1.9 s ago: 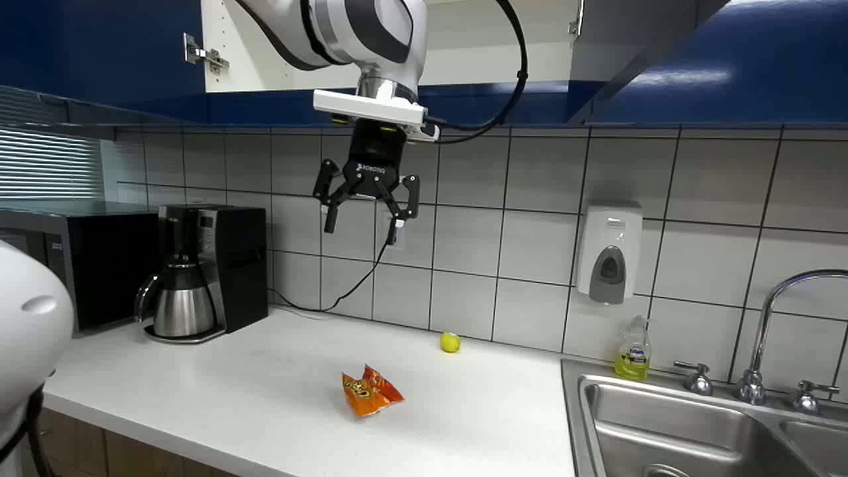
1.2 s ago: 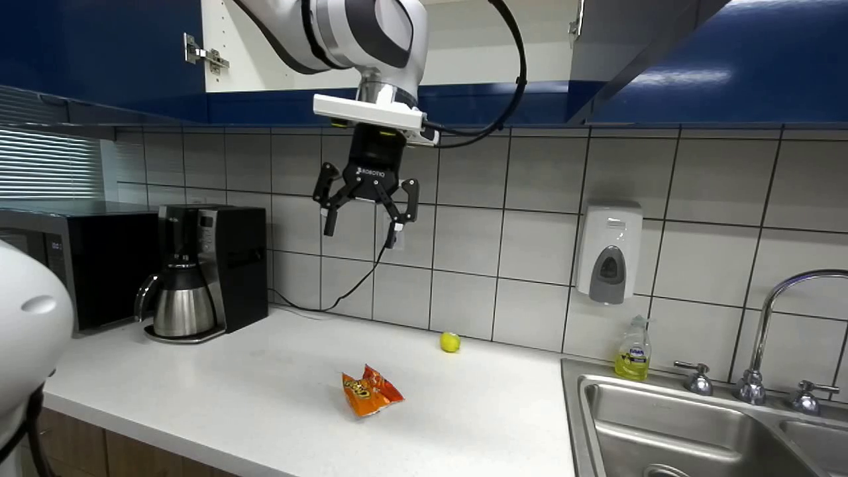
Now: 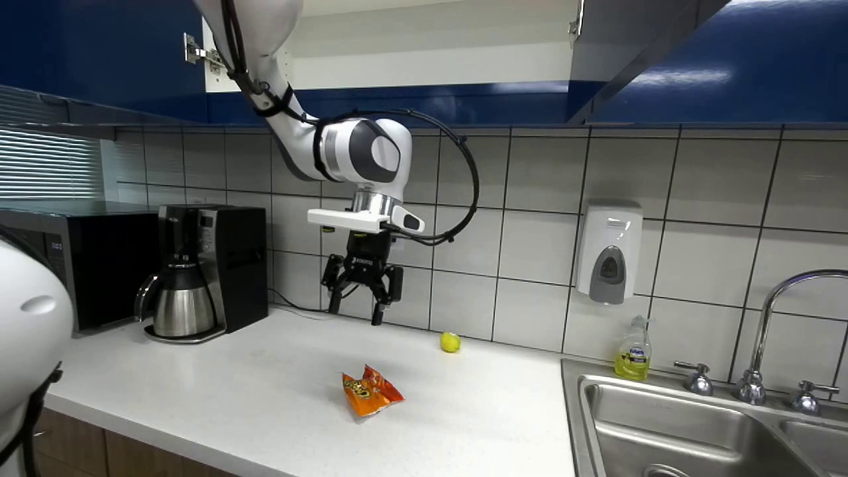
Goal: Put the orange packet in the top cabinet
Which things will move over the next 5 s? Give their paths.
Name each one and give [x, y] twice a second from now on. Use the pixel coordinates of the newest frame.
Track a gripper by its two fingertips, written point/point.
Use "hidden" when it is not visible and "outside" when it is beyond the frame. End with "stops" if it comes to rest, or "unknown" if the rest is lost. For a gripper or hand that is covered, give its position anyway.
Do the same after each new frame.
orange snack packet: [371, 392] [371, 392] [371, 392] [371, 392] [371, 392] [371, 392] [370, 393] [370, 393] [371, 391] [371, 384] [363, 373]
gripper: [376, 324]/[334, 314] [384, 353]/[347, 342] [386, 362]/[352, 349] [384, 369]/[352, 356] [384, 377]/[351, 364] [383, 388]/[352, 373] [384, 392]/[354, 376] [377, 394]/[362, 386] [372, 386]/[371, 386] [372, 383]/[371, 383] [365, 368]/[365, 368]

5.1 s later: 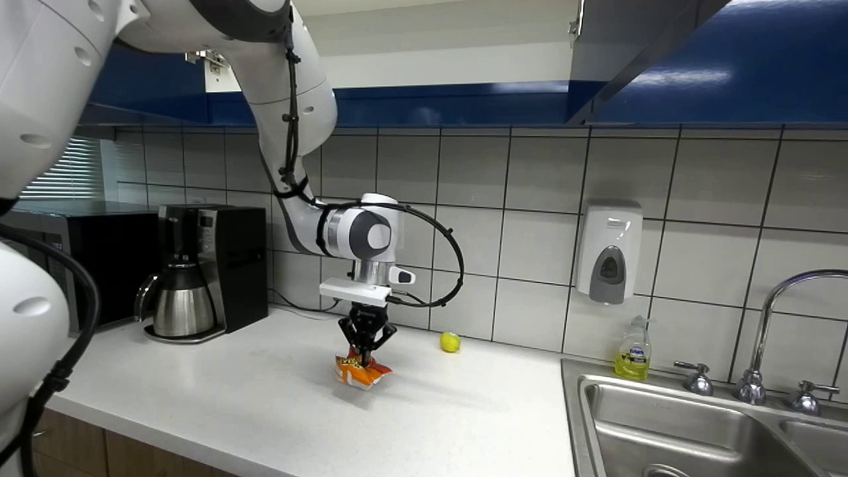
orange snack packet: [362, 371] [350, 367] [334, 357] [314, 318] [307, 238] [304, 148] [303, 62] [317, 22] [337, 27] [351, 44] [361, 65]
gripper: [364, 366]/[363, 366] [355, 362]/[355, 362] [340, 354]/[339, 354] [323, 316]/[322, 316] [308, 253]/[308, 253] [313, 144]/[312, 144] [312, 50]/[312, 50] [324, 6]/[323, 6] [344, 15]/[344, 15] [360, 40]/[359, 40] [369, 64]/[368, 64]

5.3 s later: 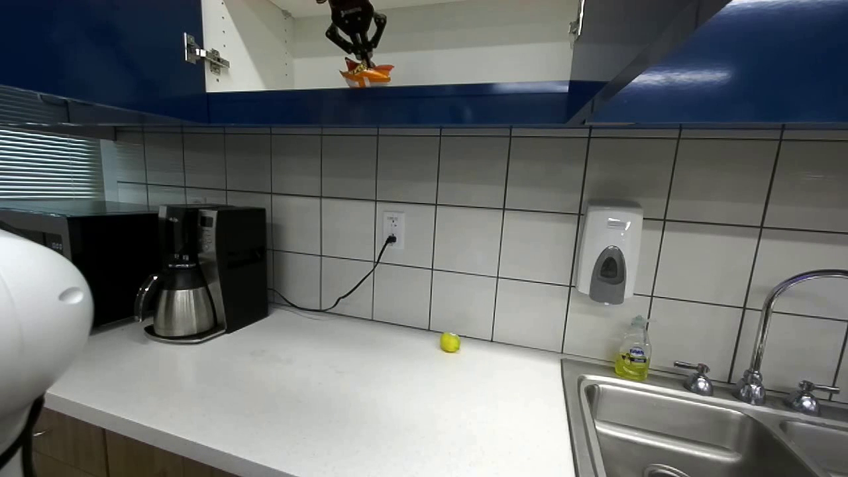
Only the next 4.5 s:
gripper: [370, 71]/[370, 71] [375, 75]/[375, 75] [385, 75]/[373, 78] [397, 59]/[364, 68] [397, 49]/[360, 59] [389, 42]/[349, 52] [366, 46]/[322, 49] [334, 62]/[281, 58] [327, 110]/[272, 106] [328, 161]/[273, 157]

